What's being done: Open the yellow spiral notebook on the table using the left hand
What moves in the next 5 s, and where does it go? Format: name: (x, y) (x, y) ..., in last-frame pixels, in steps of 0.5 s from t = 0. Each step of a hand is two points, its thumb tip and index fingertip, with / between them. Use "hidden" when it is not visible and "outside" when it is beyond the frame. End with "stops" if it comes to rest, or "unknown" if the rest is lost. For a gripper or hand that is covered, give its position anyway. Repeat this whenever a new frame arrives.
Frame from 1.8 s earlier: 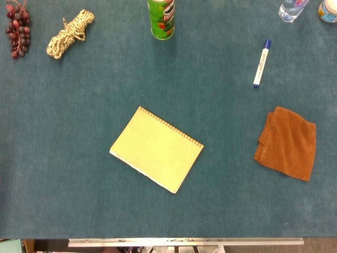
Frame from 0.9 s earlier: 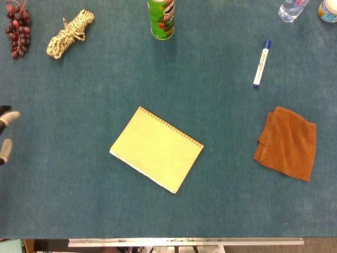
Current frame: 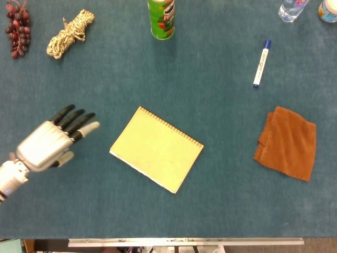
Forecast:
yellow spiral notebook: (156, 150) (156, 150) (158, 149) (165, 147) (172, 144) (172, 143) (172, 143) (172, 143) (172, 143) (166, 142) (151, 139)
left robot hand: (72, 153)/(98, 124) (96, 156)/(123, 131) (115, 157)/(143, 134) (124, 147)/(151, 122) (114, 129)/(137, 97) (74, 128)/(86, 87) (44, 137)/(49, 94) (35, 142)/(37, 98) (32, 143)/(33, 99) (31, 143)/(31, 99) (28, 143)/(27, 98)
right robot hand: outside outside outside outside outside (288, 143)/(268, 120) (268, 147)/(238, 120) (241, 151)/(203, 126) (220, 151)/(184, 133) (203, 153)/(168, 138) (183, 155)/(146, 138)

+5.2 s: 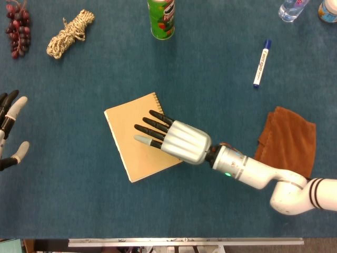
yellow spiral notebook: (143, 137) (143, 137) (143, 137) (143, 137) (143, 137) (143, 137) (144, 137) (153, 135) (160, 134) (162, 135) (151, 133)
left robot hand: (27, 143)/(26, 98) (32, 142)/(38, 99) (57, 138)/(73, 109) (88, 137)/(111, 120) (106, 140)/(133, 119) (108, 142)/(136, 122) (116, 144)/(144, 123) (127, 142)/(152, 121) (137, 142)/(157, 121) (147, 139)/(159, 133) (137, 132)/(146, 134)
right robot hand: (174, 155)/(135, 137) (203, 138)/(164, 113) (271, 116)/(246, 78) (324, 109)/(317, 60) (336, 116)/(336, 65) outside outside outside outside outside outside

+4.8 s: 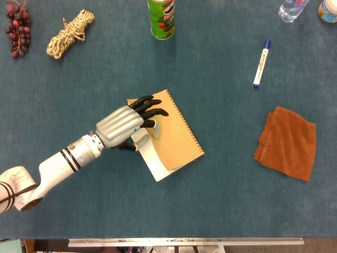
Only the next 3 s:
yellow spiral notebook: (162, 135) (136, 130) (97, 131) (105, 143) (120, 141) (129, 141) (129, 141)
left robot hand: (148, 137)/(156, 138) (121, 125)/(130, 128) (91, 125)/(98, 128) (127, 133)/(135, 135) (154, 128)/(165, 129) (163, 122)/(182, 110) (123, 110)/(144, 93)

